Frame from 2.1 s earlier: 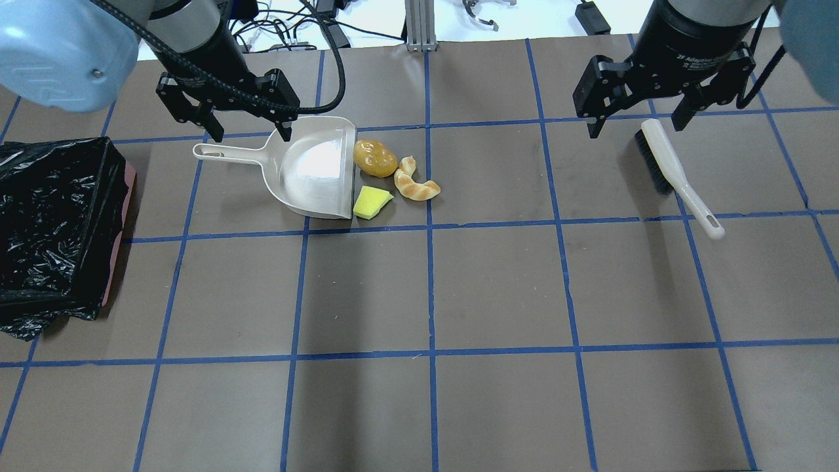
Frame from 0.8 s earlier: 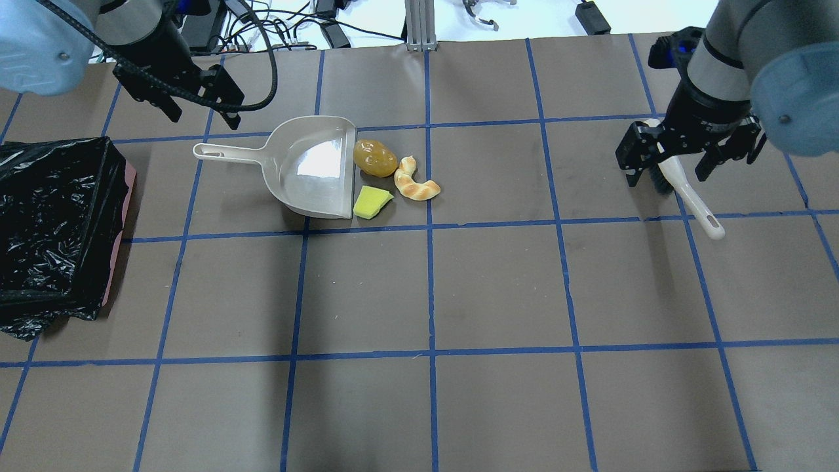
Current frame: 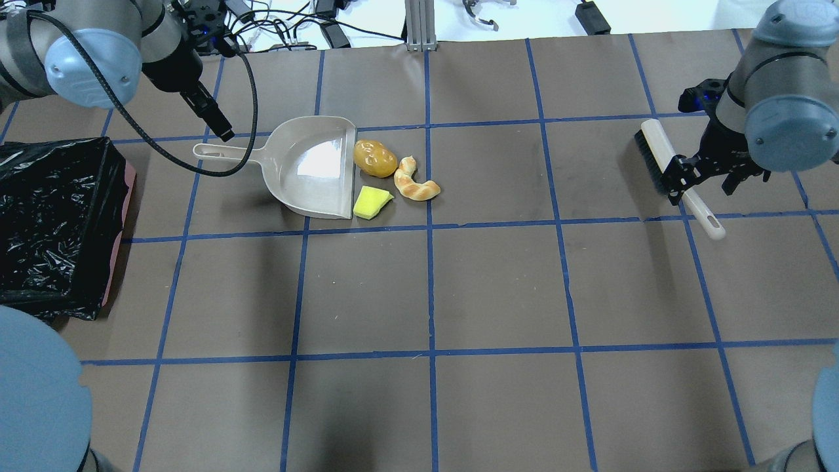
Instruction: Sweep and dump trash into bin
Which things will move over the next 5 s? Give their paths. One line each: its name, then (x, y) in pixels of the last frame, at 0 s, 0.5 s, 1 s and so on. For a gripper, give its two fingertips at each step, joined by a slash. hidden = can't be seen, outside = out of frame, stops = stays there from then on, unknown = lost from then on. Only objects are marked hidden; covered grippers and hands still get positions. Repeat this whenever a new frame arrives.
white hand brush with black bristles: (673, 172) (673, 172) (673, 172) (673, 172) (673, 172) (675, 169) (678, 167) (653, 169) (611, 172) (563, 181) (513, 193)
robot's left gripper: (203, 107)/(230, 138) (226, 112)/(239, 147) (242, 116)/(245, 151) (252, 140)/(249, 173) (248, 151)/(244, 182) (256, 160)/(253, 192) (266, 162)/(263, 193) (269, 163)/(266, 192) (270, 170)/(268, 188) stops
robot's right gripper: (674, 201)/(724, 192) (680, 213)/(726, 204) (683, 225)/(724, 215) (691, 230)/(714, 225) (690, 232)/(713, 227) (693, 231)/(708, 228) (698, 227)/(713, 224) (685, 228)/(702, 225) (620, 229)/(638, 225) (556, 242)/(572, 238) (489, 257)/(503, 254)

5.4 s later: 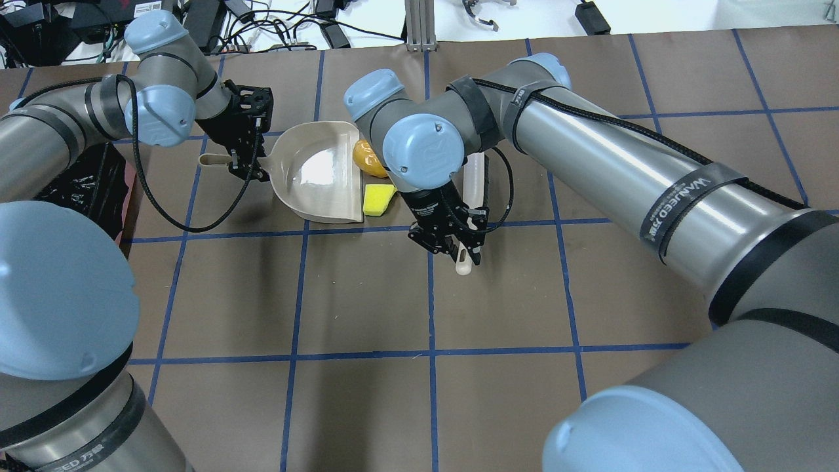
white hand brush with black bristles: (472, 202) (459, 203) (446, 205) (433, 206) (420, 205) (406, 204) (392, 204) (375, 209) (358, 214) (342, 218) (326, 222)
curved croissant: hidden hidden hidden (412, 182) hidden hidden hidden hidden hidden hidden (349, 170)
robot's right gripper: (460, 265)/(474, 263) (444, 266)/(458, 265) (429, 268)/(443, 267) (417, 265)/(430, 265) (400, 266)/(413, 266) (387, 263)/(400, 263) (377, 260)/(391, 261) (364, 260)/(377, 261) (339, 269)/(353, 270) (319, 277)/(333, 277) (300, 280)/(315, 281)

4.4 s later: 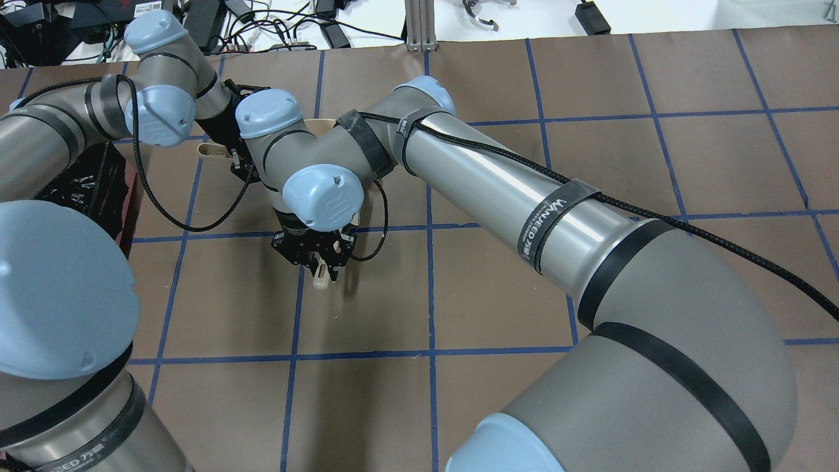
white hand brush with black bristles: (343, 218) (328, 221) (339, 213) (389, 173) (432, 138) (444, 122) (439, 120) (421, 134) (404, 148) (381, 161) (362, 171)
golden-brown potato: hidden hidden hidden hidden (374, 143) (374, 143) (373, 143) (371, 145) (368, 146) (353, 151) hidden
robot's right gripper: (323, 276)/(337, 276) (301, 280)/(316, 281) (315, 277)/(330, 277) (385, 238)/(400, 236) (446, 201)/(460, 197) (462, 182)/(475, 176) (458, 182)/(471, 176) (443, 195)/(456, 188) (423, 210)/(436, 204) (402, 221)/(415, 216) (377, 232)/(390, 228)

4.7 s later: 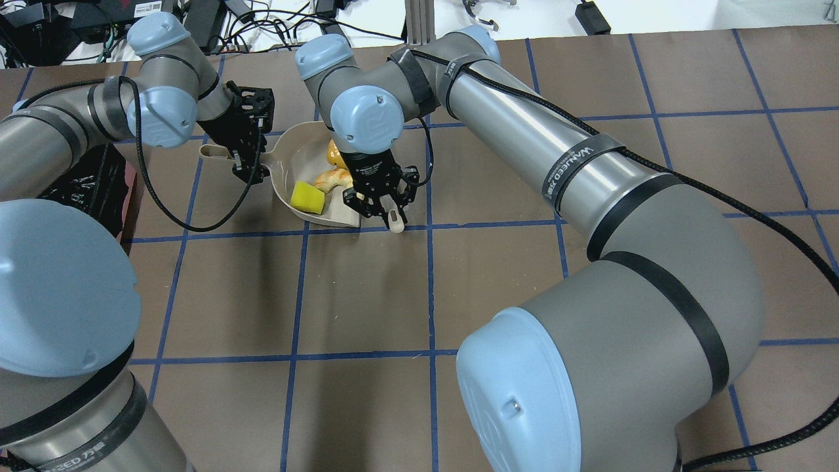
beige dustpan: (304, 170) (304, 170) (304, 170) (304, 170) (303, 167) (299, 159) (295, 151) (253, 135) (188, 115) (106, 121) (20, 150)
white hand brush with black bristles: (370, 167) (356, 174) (342, 182) (338, 180) (373, 168) (456, 156) (538, 144) (599, 142) (647, 147) (670, 155) (676, 161)
golden-brown potato: (345, 153) hidden hidden hidden hidden hidden (304, 125) (263, 111) (198, 89) (113, 98) (12, 125)
curved croissant: (336, 184) hidden hidden hidden hidden hidden (317, 164) (279, 151) (218, 131) (139, 136) (37, 170)
yellow sponge piece: (308, 198) (303, 195) (298, 193) (295, 191) (295, 187) (294, 181) (293, 174) (254, 161) (192, 143) (113, 152) (12, 185)
robot's left gripper: (270, 176)/(270, 181) (270, 175)/(270, 180) (270, 175)/(270, 180) (270, 175)/(270, 180) (272, 174)/(272, 179) (274, 172)/(274, 177) (263, 164)/(263, 167) (238, 150)/(238, 153) (168, 132)/(169, 136) (74, 151)/(74, 154) outside
robot's right gripper: (393, 226)/(406, 221) (364, 236)/(377, 233) (337, 246)/(351, 243) (331, 243)/(346, 241) (370, 222)/(384, 222) (443, 202)/(458, 202) (560, 197)/(576, 198) (656, 208)/(672, 207) (678, 206)/(694, 204) (685, 210)/(700, 207) (693, 217)/(709, 216)

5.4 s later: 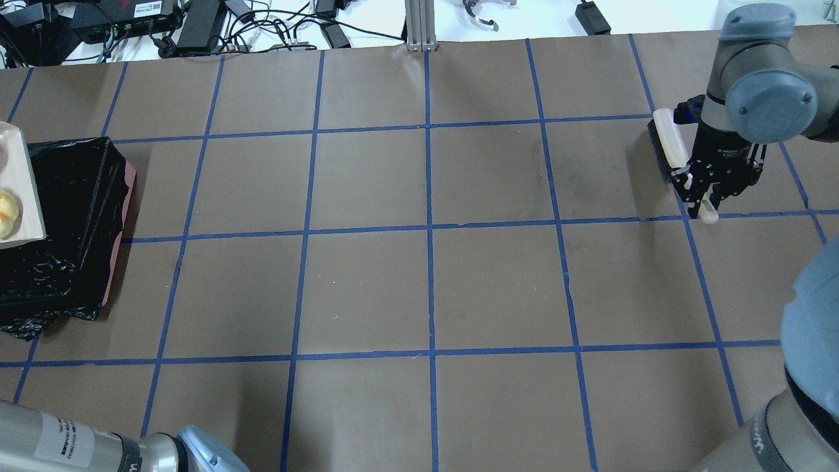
beige dustpan: (3, 186) (1, 210) (3, 211) (6, 206) (6, 202) (3, 188) (3, 170) (5, 162) (11, 164) (52, 144) (160, 119)
golden-brown potato: hidden hidden (10, 187) (27, 210) (68, 250) (78, 245) stops
curved croissant: (0, 212) (0, 236) (0, 235) hidden (0, 232) hidden (58, 243) (66, 241) stops
yellow sponge piece: hidden hidden hidden hidden hidden hidden (29, 229) (48, 223) stops
robot's left gripper: outside outside outside outside outside outside outside outside outside outside (110, 128)/(110, 131)
robot's right gripper: (693, 216)/(709, 215) (691, 224)/(707, 222) (690, 221)/(706, 220) (689, 222)/(705, 220) (688, 224)/(703, 222) (687, 224)/(704, 222) (681, 224)/(711, 220) (679, 213)/(724, 206) (690, 175)/(748, 166) (700, 152)/(765, 144) (628, 145)/(697, 140)

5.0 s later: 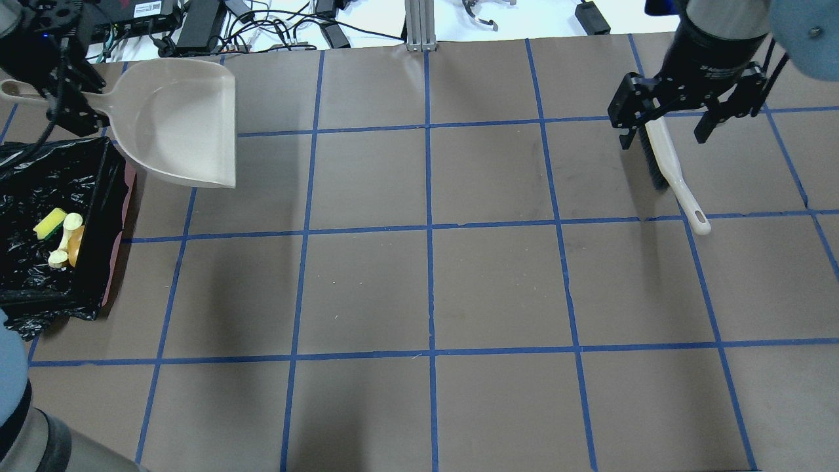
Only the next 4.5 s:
beige dustpan: (157, 119) (243, 128) (270, 147) (286, 163) (289, 167) (291, 170) (291, 172) stops
robot's left gripper: (108, 127)/(107, 131) (203, 132)/(202, 136) (234, 151)/(233, 155) (252, 166)/(251, 169) (255, 169)/(254, 172) (256, 172)/(255, 175) (257, 174)/(255, 177) stops
robot's right gripper: (630, 144)/(699, 140) (571, 151)/(642, 148) (557, 143)/(627, 141) stops

